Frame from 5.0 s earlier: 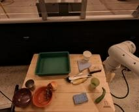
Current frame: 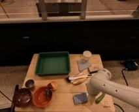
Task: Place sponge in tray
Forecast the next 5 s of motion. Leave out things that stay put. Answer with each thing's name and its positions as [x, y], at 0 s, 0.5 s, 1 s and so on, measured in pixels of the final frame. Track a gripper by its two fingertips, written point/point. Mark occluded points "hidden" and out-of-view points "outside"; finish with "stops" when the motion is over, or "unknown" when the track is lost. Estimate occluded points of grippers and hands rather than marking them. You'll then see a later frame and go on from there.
robot's right gripper: [89, 105]/[86, 87] [88, 107]/[85, 89] [88, 107]/[84, 89] [87, 107]/[84, 89] [87, 107]/[83, 89] [87, 107]/[83, 89] stops

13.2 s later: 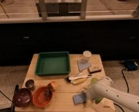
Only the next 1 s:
robot's right gripper: [87, 107]/[83, 90] [87, 108]/[83, 90] [84, 108]/[80, 92]

